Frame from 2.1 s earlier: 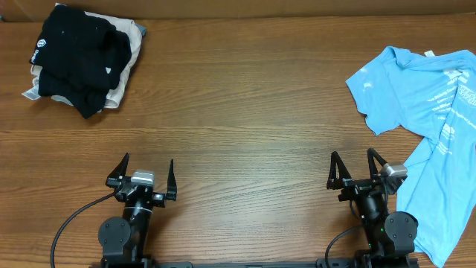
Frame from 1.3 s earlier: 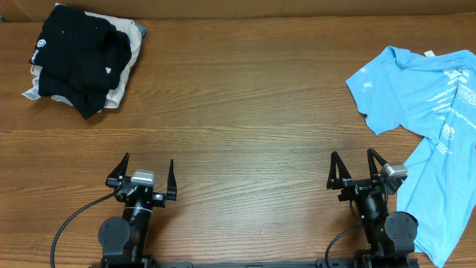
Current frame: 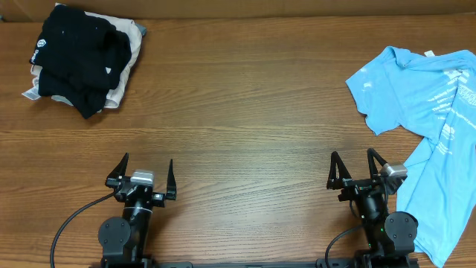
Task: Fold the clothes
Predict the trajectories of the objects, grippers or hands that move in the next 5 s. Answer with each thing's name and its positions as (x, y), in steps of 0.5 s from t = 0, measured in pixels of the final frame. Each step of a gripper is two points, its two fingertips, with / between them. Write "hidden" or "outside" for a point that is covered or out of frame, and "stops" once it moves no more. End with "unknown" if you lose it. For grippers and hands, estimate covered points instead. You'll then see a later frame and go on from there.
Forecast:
light blue T-shirt: (434, 130) (434, 130) (434, 130) (434, 130) (434, 130) (434, 130) (434, 130) (431, 130) (380, 133) (314, 138) (306, 140)
robot's left gripper: (129, 155)/(170, 160) (131, 154)/(172, 161) (135, 152)/(177, 163) (131, 129)/(175, 144) (142, 115)/(180, 124) (156, 125)/(188, 127) (156, 119)/(188, 122) (154, 105)/(187, 108) (137, 93)/(172, 93) (117, 97)/(155, 94) (172, 88)/(205, 101)
robot's right gripper: (334, 153)/(368, 150) (324, 158)/(357, 149) (340, 158)/(380, 147) (343, 129)/(384, 127) (329, 90)/(367, 93) (359, 96)/(386, 108) (358, 108)/(374, 116) (358, 109)/(358, 109) (259, 129)/(259, 129) (189, 172)/(203, 171) (280, 110)/(299, 119)

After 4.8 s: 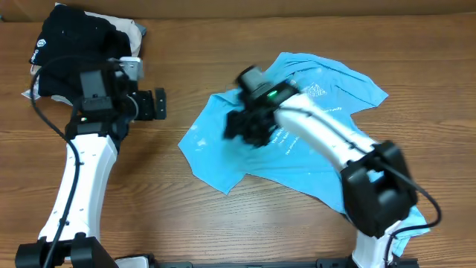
light blue T-shirt: (306, 140) (305, 139) (305, 139) (294, 131) (271, 125) (266, 124) stops
robot's left gripper: (133, 93)/(170, 96) (225, 97)/(251, 118) (241, 111)/(263, 133) (218, 99)/(244, 114) (172, 98)/(202, 105) stops
robot's right gripper: (231, 133)/(252, 137) (327, 109)/(346, 122) (332, 106)/(350, 117) (331, 108)/(351, 120) (326, 141)/(346, 154) (333, 160)/(344, 169) (335, 170)/(347, 179) (353, 170)/(371, 186) (349, 182)/(363, 196) (346, 182)/(357, 194) (348, 184)/(348, 184)

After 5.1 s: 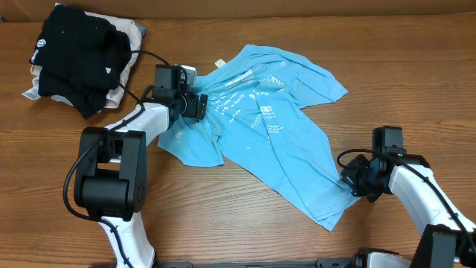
light blue T-shirt: (266, 124) (269, 124) (284, 123) (285, 122) (283, 123) (281, 123) (281, 123) (281, 123) (281, 123) (283, 124) (295, 129)
robot's left gripper: (172, 99)/(202, 105) (172, 99)/(202, 105) (172, 99)/(202, 105) (172, 100)/(202, 106) (168, 110)/(198, 116) (150, 74)/(189, 80) (144, 94)/(185, 99) (184, 154)/(219, 160) (196, 173)/(230, 178) (187, 168)/(221, 173) (174, 163)/(208, 167)
robot's right gripper: (348, 182)/(348, 182) (389, 124)/(389, 124) (418, 99)/(418, 99) (458, 85)/(459, 85) (451, 82)/(464, 100) (431, 67)/(450, 93) (380, 127)/(403, 148) (337, 183)/(359, 203) (327, 178)/(349, 197) (317, 157)/(337, 173) (351, 154)/(368, 173)

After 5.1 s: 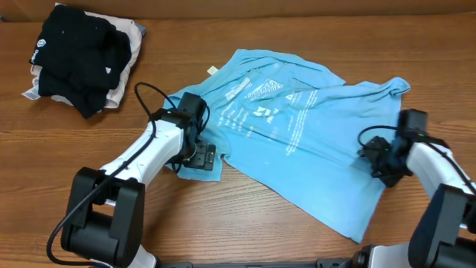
robot's left gripper: (172, 161)/(206, 165) (172, 158)/(206, 163) (164, 142)/(203, 145) (170, 175)/(206, 172) (178, 191)/(204, 184) (180, 179)/(192, 175) (187, 171)/(187, 171) (187, 170)/(187, 169) (187, 170)/(188, 170) (189, 167)/(189, 166) (189, 166)/(190, 165)
robot's right gripper: (362, 156)/(379, 175) (394, 155)/(410, 181) (408, 141)/(430, 174) (369, 182)/(390, 213) (357, 181)/(374, 211) (360, 178)/(376, 207) (359, 183)/(371, 206) (350, 188)/(365, 206) (351, 184)/(366, 201) (359, 153)/(374, 169) (379, 159)/(394, 178)

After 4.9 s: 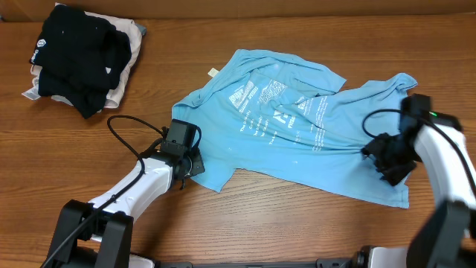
light blue T-shirt: (296, 127) (296, 127) (296, 127) (296, 127) (299, 124) (302, 121) stops
robot's left gripper: (189, 166)/(190, 165) (190, 166)/(190, 166) (190, 167)/(191, 167) (191, 168)/(191, 168) (183, 140)/(183, 140) (177, 104)/(177, 104) (177, 95)/(177, 95) (193, 90)/(193, 90) (203, 81)/(204, 81) (190, 80)/(220, 80) (193, 54)/(229, 59)
robot's right gripper: (368, 159)/(384, 178) (385, 187)/(393, 203) (385, 193)/(391, 208) (394, 198)/(394, 199) (401, 189)/(401, 189) (421, 187)/(421, 187) (427, 190)/(427, 190) (422, 178)/(422, 178) (418, 164)/(418, 164) (410, 148)/(426, 168) (421, 109)/(450, 135)

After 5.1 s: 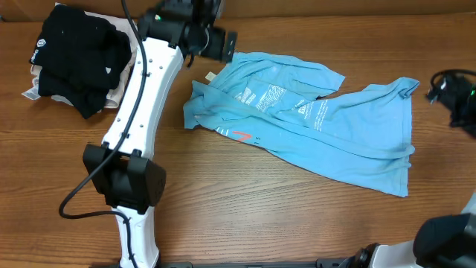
light blue T-shirt: (305, 121) (305, 121) (305, 120) (306, 120) (303, 118) (300, 116) (300, 116) (300, 116) (300, 116) (300, 115) (298, 112)
robot's left gripper: (200, 36)/(236, 44) (236, 16)/(268, 30) (238, 49)/(265, 62) (221, 60)/(250, 67) (186, 70)/(217, 73) (203, 30)/(236, 36) (277, 24)/(305, 43) (274, 57)/(297, 73) (285, 63)/(286, 64) (276, 44)/(276, 44) (272, 30)/(272, 30)
robot's right gripper: (427, 92)/(458, 117) (406, 78)/(439, 96) (405, 79)/(439, 98) (404, 80)/(438, 99) (400, 81)/(432, 99) (394, 65)/(423, 83) (386, 69)/(412, 86) (385, 71)/(412, 88) (386, 69)/(412, 86) (402, 45)/(425, 57) (386, 66)/(406, 75)

